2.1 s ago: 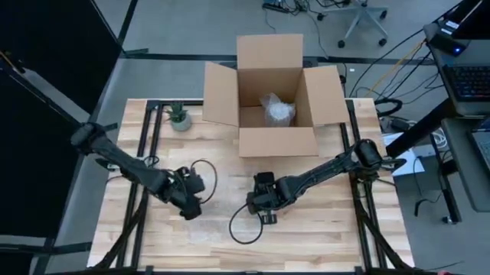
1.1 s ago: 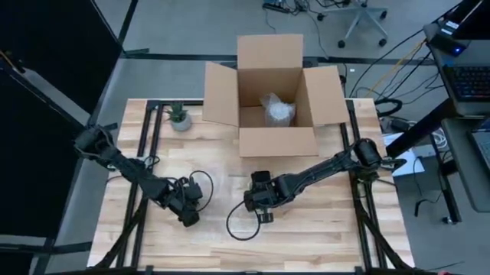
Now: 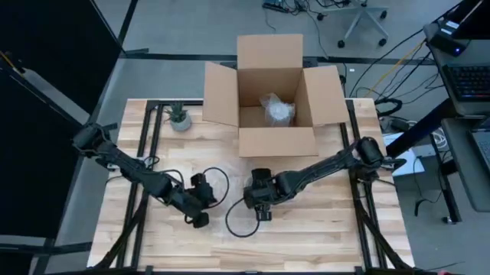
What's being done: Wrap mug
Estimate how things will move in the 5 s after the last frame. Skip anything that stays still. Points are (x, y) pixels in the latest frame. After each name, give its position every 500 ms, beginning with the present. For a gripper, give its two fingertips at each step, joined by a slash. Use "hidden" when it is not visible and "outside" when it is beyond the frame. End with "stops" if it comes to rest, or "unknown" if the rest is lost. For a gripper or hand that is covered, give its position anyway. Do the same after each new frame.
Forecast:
bubble wrap sheet: (232, 197) (237, 197) (241, 196) (246, 196) (248, 196) (248, 196) (249, 196) (250, 196) stops
left gripper: (217, 201)/(217, 202) (228, 197)/(227, 199) (238, 193)/(238, 195) (247, 190)/(247, 192) (247, 190)/(247, 192) (248, 189)/(248, 192) (244, 189)/(243, 197) (243, 194)/(240, 203) (252, 187)/(250, 192) stops
right gripper: (249, 190)/(250, 197) (248, 191)/(249, 197) (247, 191)/(249, 198) (247, 191)/(249, 198) (252, 186)/(254, 197) (251, 190)/(253, 202) (251, 192)/(252, 198) (250, 192)/(251, 197) (252, 192)/(252, 196) (254, 191)/(256, 200) (251, 198)/(254, 208)

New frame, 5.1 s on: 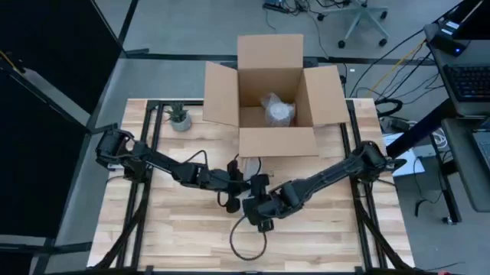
right gripper: (250, 199)/(253, 210) (248, 192)/(250, 203) (247, 191)/(249, 200) (245, 193)/(247, 200) (246, 191)/(248, 197) (248, 194)/(249, 199) stops

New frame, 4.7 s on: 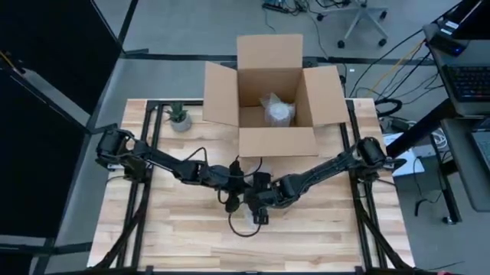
right gripper: (250, 195)/(252, 201) (250, 192)/(252, 198) (251, 190)/(253, 198) (249, 195)/(251, 202) (255, 188)/(257, 196) (253, 195)/(254, 202) (252, 194)/(254, 200) (253, 191)/(254, 197) (267, 183)/(269, 191) (262, 168)/(255, 183) (256, 169)/(252, 185)

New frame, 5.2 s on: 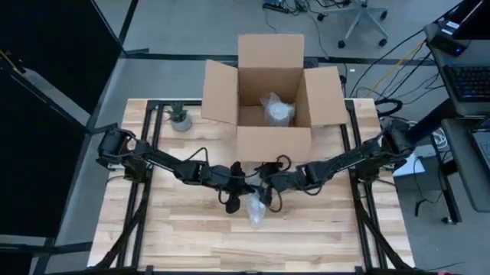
bubble wrap sheet: (256, 197) (258, 198) (258, 196) (257, 195) (254, 195) (251, 196) (252, 196) (253, 196) (251, 198) (249, 199) (246, 203)
white mug: (256, 199) (257, 199) (258, 199) (257, 199) (254, 198) (252, 197) (252, 197) (252, 197) (251, 198) (249, 201) (245, 205)
left gripper: (256, 190)/(255, 192) (255, 192)/(254, 194) (251, 193)/(250, 196) (250, 193)/(249, 196) (253, 194)/(252, 196) (256, 194)/(255, 196) (258, 197)/(257, 199) (258, 197)/(257, 199) (258, 197)/(257, 199) (256, 196)/(255, 200) (248, 193)/(246, 201)
right gripper: (254, 170)/(250, 186) (263, 182)/(260, 189) (272, 178)/(266, 187) (272, 180)/(265, 189) (267, 191)/(262, 197) (261, 202)/(260, 205) (260, 206)/(258, 209) (278, 180)/(276, 183) (265, 173)/(260, 186) (251, 182)/(251, 194) (246, 189)/(247, 196)

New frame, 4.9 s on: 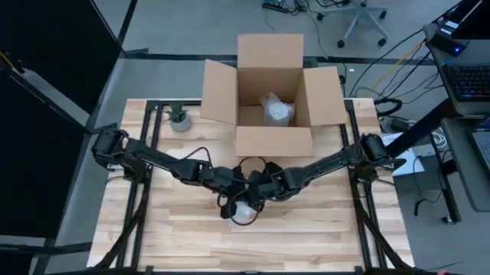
right gripper: (246, 189)/(247, 196) (246, 189)/(247, 196) (246, 190)/(247, 196) (246, 190)/(247, 196) (246, 190)/(247, 196) (247, 189)/(249, 195) (250, 187)/(252, 193) (254, 185)/(255, 194) (257, 190)/(256, 202) (252, 196)/(253, 205) (250, 196)/(251, 204)

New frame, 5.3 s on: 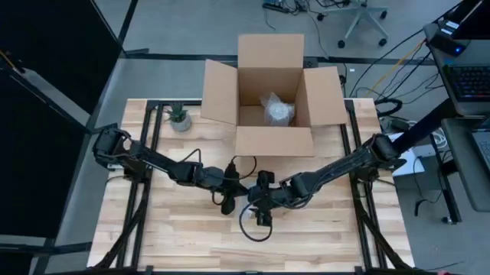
left gripper: (251, 191)/(250, 193) (251, 191)/(250, 193) (251, 192)/(250, 194) (251, 192)/(250, 194) (245, 196)/(244, 198) (239, 199)/(238, 202) (235, 201)/(234, 204) (243, 197)/(242, 200) (248, 194)/(248, 197) stops

